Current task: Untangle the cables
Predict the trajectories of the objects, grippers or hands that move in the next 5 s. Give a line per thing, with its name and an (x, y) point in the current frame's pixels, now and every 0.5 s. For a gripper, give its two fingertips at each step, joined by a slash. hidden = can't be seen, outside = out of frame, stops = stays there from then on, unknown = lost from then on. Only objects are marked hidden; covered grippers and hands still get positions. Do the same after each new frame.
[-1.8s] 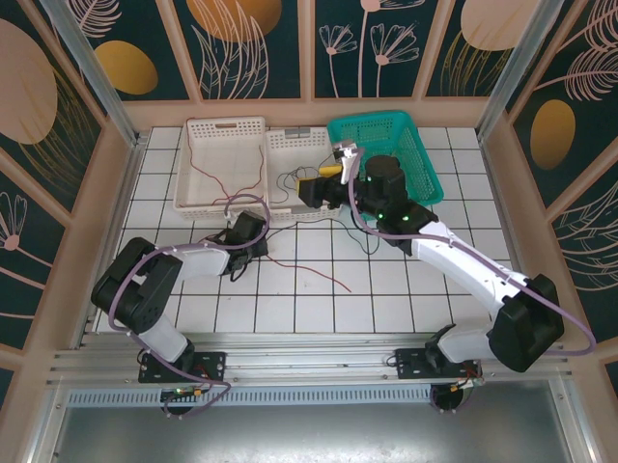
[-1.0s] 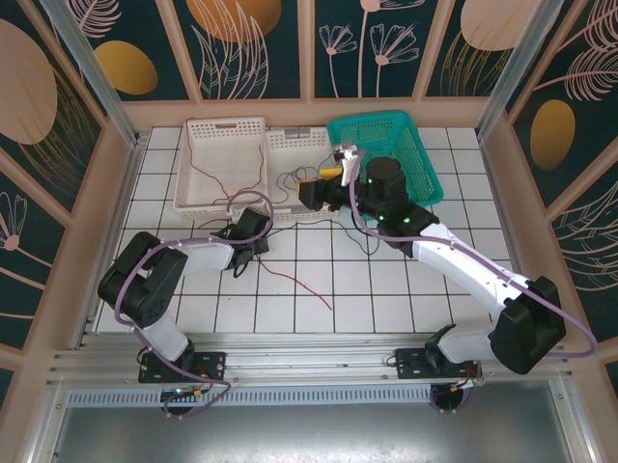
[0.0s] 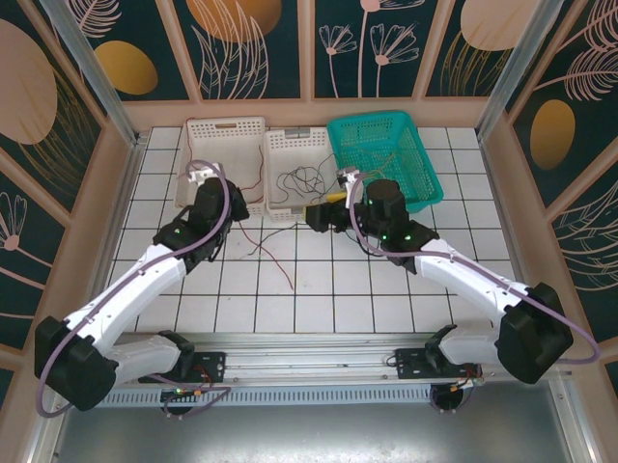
red cable: (234, 225) (210, 177) (185, 130) (187, 125) (208, 132) (223, 162) (229, 176) stops
robot's left gripper: (231, 194)/(231, 194) (214, 141)/(214, 141) (187, 106)/(187, 106) (186, 97)/(186, 97) (202, 110)/(202, 110) (224, 151)/(224, 151) (239, 172)/(239, 172) (231, 170)/(253, 167) (222, 144)/(255, 137) (210, 141)/(245, 132) (209, 164)/(244, 156)
robot's right gripper: (305, 208)/(327, 199) (309, 207)/(330, 198) (310, 208)/(332, 199) (311, 211)/(333, 202) (312, 217)/(333, 207) (315, 225)/(336, 217) (319, 224)/(342, 217) (326, 232)/(350, 229) (337, 233)/(362, 234) (341, 235)/(367, 237) (343, 235)/(363, 236)

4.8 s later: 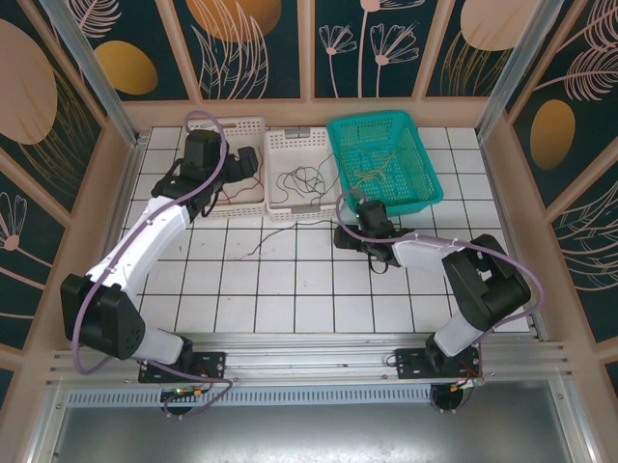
black cable: (318, 234) (318, 234) (318, 234) (318, 234) (318, 234) (318, 234) (319, 233) (319, 233) (321, 227) (324, 217) (320, 191)
robot's left gripper: (213, 163)/(247, 155) (209, 164)/(244, 156) (204, 163)/(240, 155) (203, 164)/(239, 156) (195, 166)/(232, 159) (192, 182)/(229, 176) stops
robot's right gripper: (341, 235)/(365, 237) (347, 235)/(357, 236) (349, 236)/(349, 236) (343, 236)/(343, 236) (339, 231)/(339, 231) (332, 231)/(348, 229) (345, 245)/(364, 244) (352, 243)/(352, 243) (342, 241)/(342, 241) (335, 222)/(335, 222) (328, 184)/(328, 184)

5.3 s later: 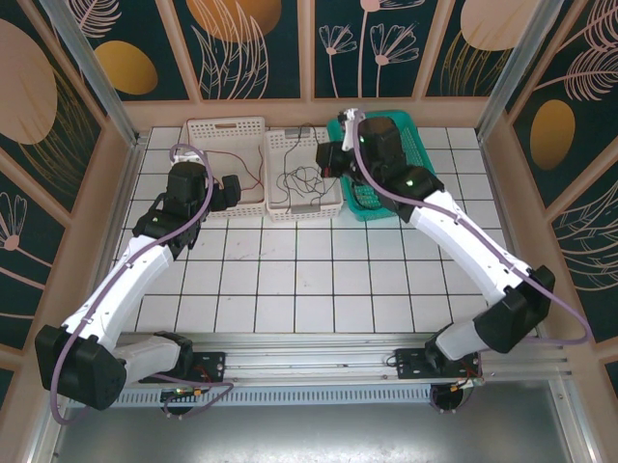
black cable: (313, 161) (305, 147) (297, 175) (298, 183) stops
robot's left gripper: (193, 186)/(230, 181) (193, 186)/(230, 181) (192, 186)/(229, 181) (192, 187)/(229, 182) (193, 187)/(230, 182) (193, 188)/(230, 182) (179, 191)/(216, 182) (170, 211)/(206, 202) (161, 220)/(196, 210) (157, 216)/(192, 207) (162, 214)/(197, 207)
robot's right gripper: (318, 150)/(318, 150) (307, 138)/(307, 138) (294, 166)/(294, 166) (283, 192)/(283, 192) (282, 184)/(296, 184) (269, 163)/(301, 161) (361, 154)/(395, 160) (425, 201)/(459, 214) (431, 212)/(465, 223) (431, 199)/(463, 210) (424, 213)/(457, 222)

